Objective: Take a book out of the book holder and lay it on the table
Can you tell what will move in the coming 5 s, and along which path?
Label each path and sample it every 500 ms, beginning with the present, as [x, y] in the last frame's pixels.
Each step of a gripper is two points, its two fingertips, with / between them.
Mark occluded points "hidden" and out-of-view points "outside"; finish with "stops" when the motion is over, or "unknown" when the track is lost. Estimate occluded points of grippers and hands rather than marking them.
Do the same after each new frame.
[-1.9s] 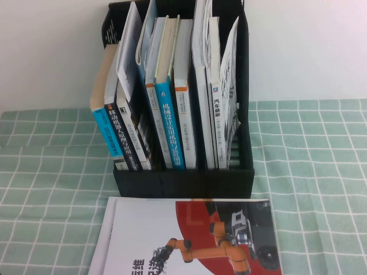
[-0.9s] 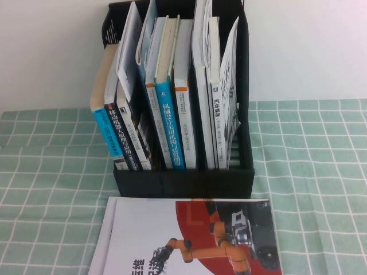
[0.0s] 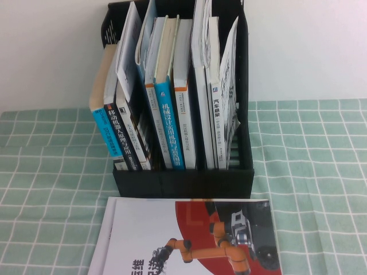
robot's left gripper: outside outside outside [4, 64]/[5, 64] [205, 88]/[205, 88] [242, 75]/[242, 75] [216, 79]/[216, 79] [213, 72]/[213, 72] [210, 71]/[210, 71] [211, 72]/[211, 72] [212, 74]/[212, 74]
robot's right gripper: outside outside outside outside outside outside outside outside [350, 184]/[350, 184] [311, 155]/[311, 155] outside

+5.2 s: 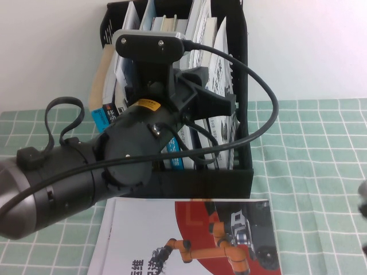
white and blue automotive book: [219, 95] [219, 95] [219, 95] [219, 95] [221, 92] [225, 91] [235, 92] [248, 61] [246, 65] [223, 119] [200, 174]
robot's left gripper: [212, 75]/[212, 75] [213, 75]/[213, 75] [213, 76]/[213, 76] [214, 76]/[214, 76] [213, 77]/[213, 77] [212, 77]/[213, 77] [212, 77]/[213, 77] [215, 66]/[215, 66] outside outside [132, 133]/[132, 134]
robot's right gripper: [366, 209]/[366, 209] [342, 57]/[342, 57] [239, 131]/[253, 116] [209, 112]/[227, 98] [213, 110]/[231, 97] [227, 117]/[242, 107] [230, 128]/[242, 122] [239, 118]/[246, 114] outside [347, 3]/outside [223, 223]/[222, 206]

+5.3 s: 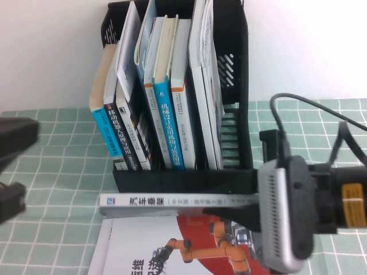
white and blue automotive book: [186, 206] [185, 184] [186, 188] [186, 175] [184, 188] [181, 240] [179, 257] stops
robot's left gripper: [37, 128]/[37, 128] outside [9, 156]/[9, 156] [10, 155]/[10, 155] [13, 150]/[13, 150] [13, 150]/[13, 150] [15, 152]/[15, 152] [2, 145]/[2, 145] [44, 157]/[44, 157] [86, 201]/[86, 201] [87, 202]/[87, 202]
robot's right gripper: [201, 207]/[200, 195] [193, 177]/[192, 166] [189, 178]/[189, 169] [189, 157]/[190, 148] [184, 164]/[186, 150] [177, 213]/[176, 175] [207, 135]/[207, 129] outside [343, 248]/[343, 248] outside outside

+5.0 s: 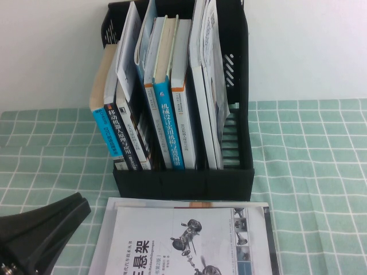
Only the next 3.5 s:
robot's left gripper: [87, 202]/[87, 202] [88, 202]/[88, 202] outside outside outside stops

